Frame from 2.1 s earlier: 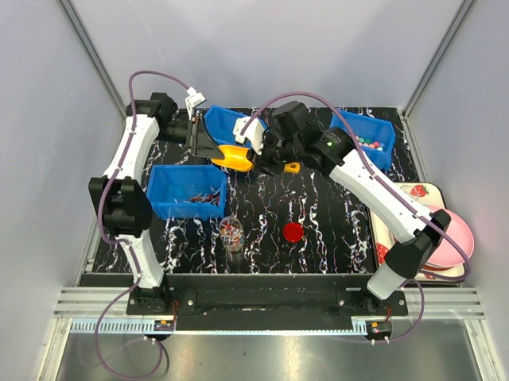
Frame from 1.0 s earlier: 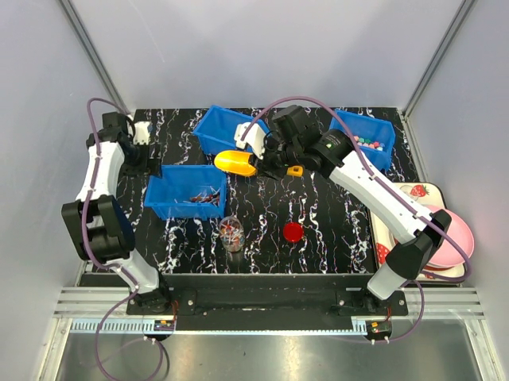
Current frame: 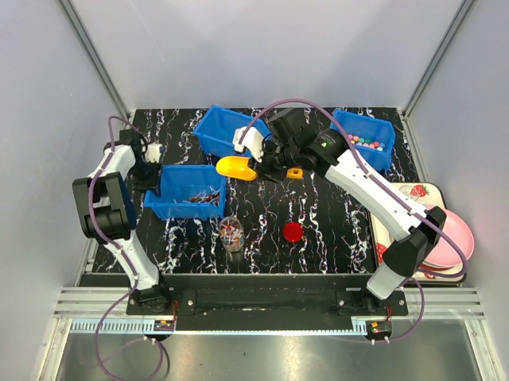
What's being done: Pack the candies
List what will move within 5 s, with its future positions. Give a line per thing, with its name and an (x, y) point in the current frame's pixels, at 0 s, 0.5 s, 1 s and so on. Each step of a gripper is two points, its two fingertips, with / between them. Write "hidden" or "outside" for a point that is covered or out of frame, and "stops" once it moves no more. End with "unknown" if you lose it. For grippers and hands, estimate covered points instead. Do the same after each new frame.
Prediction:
yellow plastic scoop: (251, 169) (250, 166) (246, 159) (242, 153) (236, 158) (229, 172) (226, 178) (216, 185) (207, 190) (202, 185) (204, 171)
blue lollipop bin: (187, 191) (185, 194) (187, 188) (189, 183) (192, 182) (196, 185) (201, 185) (204, 185) (204, 185) (198, 183) (193, 180)
robot's left gripper: (153, 197)/(159, 197) (157, 197)/(158, 197) (165, 196)/(166, 196) (173, 193)/(173, 193) (168, 191)/(169, 190) (170, 193)/(172, 193) (173, 189)/(174, 189) (178, 185)/(179, 185) (178, 186)/(179, 186) (170, 185)/(172, 185) (165, 185)/(166, 185)
robot's right gripper: (260, 177)/(262, 170) (260, 174)/(262, 166) (246, 165)/(247, 158) (249, 161)/(250, 153) (246, 167)/(247, 158) (244, 174)/(244, 166) (243, 177)/(242, 170) (234, 189)/(232, 182) (221, 192)/(219, 185) (211, 185)/(212, 178) (213, 177)/(214, 170)

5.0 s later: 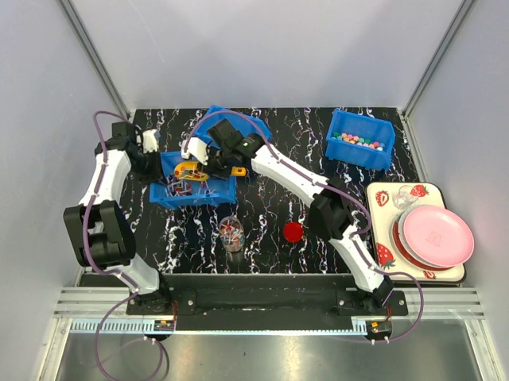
yellow plastic scoop: (204, 171) (206, 160) (228, 160) (255, 200) (266, 212) (267, 217) (266, 215) (266, 214) (264, 213) (255, 209) (249, 203)
blue lollipop bin: (193, 180) (188, 181) (182, 182) stops
robot's left gripper: (165, 185)/(166, 185) (160, 187)/(161, 187) (154, 191)/(155, 190) stops
robot's right gripper: (213, 177)/(214, 170) (215, 168)/(216, 161) (240, 169)/(242, 161) (267, 208)/(267, 201) (278, 219)/(277, 211) (278, 221)/(277, 213) (278, 219)/(277, 211) (277, 216)/(276, 208) (278, 214)/(277, 206) (274, 211)/(272, 203) (270, 194)/(268, 186)

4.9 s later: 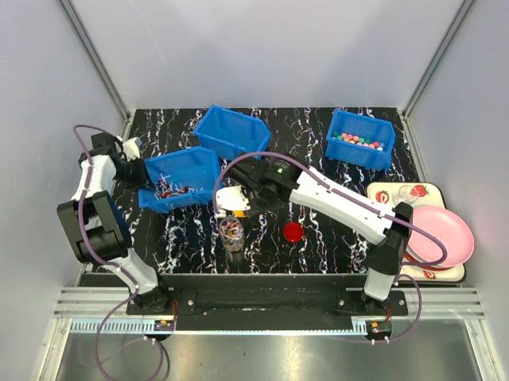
yellow plastic scoop: (249, 203) hidden hidden hidden hidden (181, 191) (185, 185) (189, 182) (195, 169) (213, 157) (239, 172)
blue lollipop bin: (181, 179) (181, 183) (186, 183) (191, 184) (190, 187) (186, 184) (184, 183) stops
robot's left gripper: (154, 191)/(155, 190) (153, 190)/(155, 190) (157, 184)/(158, 184) (163, 182)/(164, 182) (162, 186)/(163, 186) (158, 184)/(159, 184) (154, 183)/(155, 183) (155, 185)/(157, 185) (151, 185)/(153, 185) stops
robot's right gripper: (273, 202)/(271, 194) (252, 167)/(251, 159) (231, 173)/(228, 166) (220, 182)/(217, 175) (209, 192)/(206, 185) (197, 193)/(196, 186) (193, 187)/(193, 180) (196, 187)/(196, 181) (205, 169)/(206, 162) (216, 165)/(217, 158) (251, 176)/(252, 169)

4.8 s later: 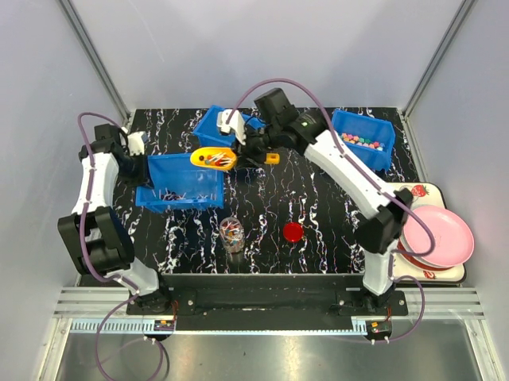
yellow plastic scoop: (227, 159) (251, 186) (266, 208) (266, 215) (266, 215) (265, 215) (263, 216) (258, 211) (262, 197) (272, 178) (271, 176)
blue lollipop bin: (181, 183) (181, 183) (181, 184) (181, 185) (182, 186) (182, 187) (181, 187) (179, 188) (177, 190) stops
robot's left gripper: (151, 188)/(153, 188) (153, 190)/(154, 190) (153, 192)/(154, 191) (152, 191)/(154, 191) (154, 194)/(155, 193) (153, 194)/(155, 193) (152, 193)/(154, 193) (152, 195)/(153, 195) (147, 198)/(148, 198) (145, 203)/(147, 203) (145, 203)/(147, 203)
robot's right gripper: (237, 167)/(237, 159) (268, 197)/(268, 189) (275, 216)/(275, 208) (276, 221)/(275, 213) (276, 219)/(275, 211) (276, 217)/(274, 209) (275, 216)/(274, 209) (278, 211)/(276, 203) (279, 195)/(277, 187) (281, 185)/(283, 177) (280, 183)/(283, 176)

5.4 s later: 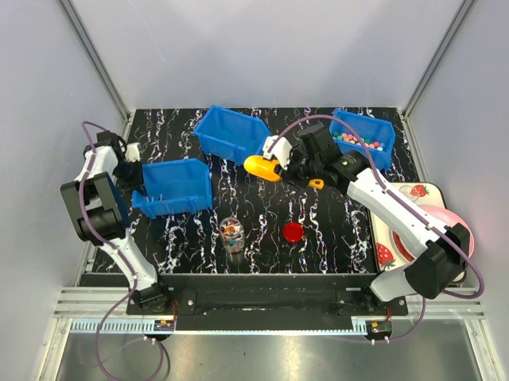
yellow plastic scoop: (277, 172) (286, 157) (301, 165) (302, 168) (301, 169) (297, 168) (297, 168) (299, 168) stops
blue lollipop bin: (173, 187) (170, 174) stops
robot's left gripper: (145, 197)/(146, 196) (143, 184)/(145, 184) (138, 180)/(152, 176) (133, 173)/(156, 169) (157, 188)/(177, 188) (162, 186)/(181, 188) stops
robot's right gripper: (284, 180)/(287, 173) (292, 164)/(297, 158) (306, 174)/(311, 169) (308, 179)/(313, 174) (303, 175)/(308, 171) (299, 174)/(304, 170) (299, 178)/(308, 171) (299, 169)/(316, 151) (300, 239)/(305, 218) (290, 247)/(292, 230) (287, 236)/(287, 236)

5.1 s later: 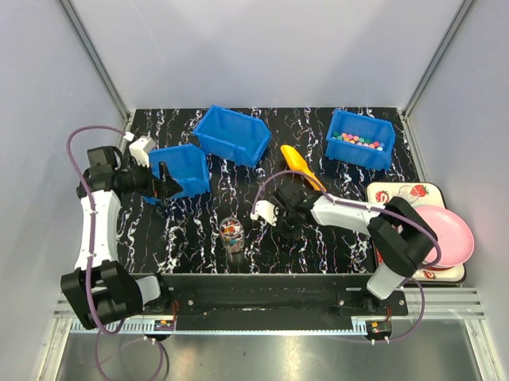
red jar lid: hidden (265, 202) (239, 202) (227, 211) (225, 216) (228, 216) (233, 202) hidden hidden hidden hidden
robot's left gripper: (162, 184)/(182, 189) (180, 175)/(191, 201) (213, 185)/(213, 218) (227, 195)/(224, 223) (229, 209)/(228, 216) (228, 215)/(227, 218) (233, 204)/(233, 206) (236, 187)/(236, 188) (237, 186)/(237, 186) (237, 185)/(237, 185) (227, 184)/(230, 191)
robot's right gripper: (287, 235)/(287, 235) (267, 210)/(267, 210) (241, 208)/(241, 208) (233, 221)/(233, 221) (233, 222)/(233, 222) (238, 211)/(236, 202) (264, 203)/(265, 183) (241, 200)/(246, 175) (237, 197)/(243, 172) stops

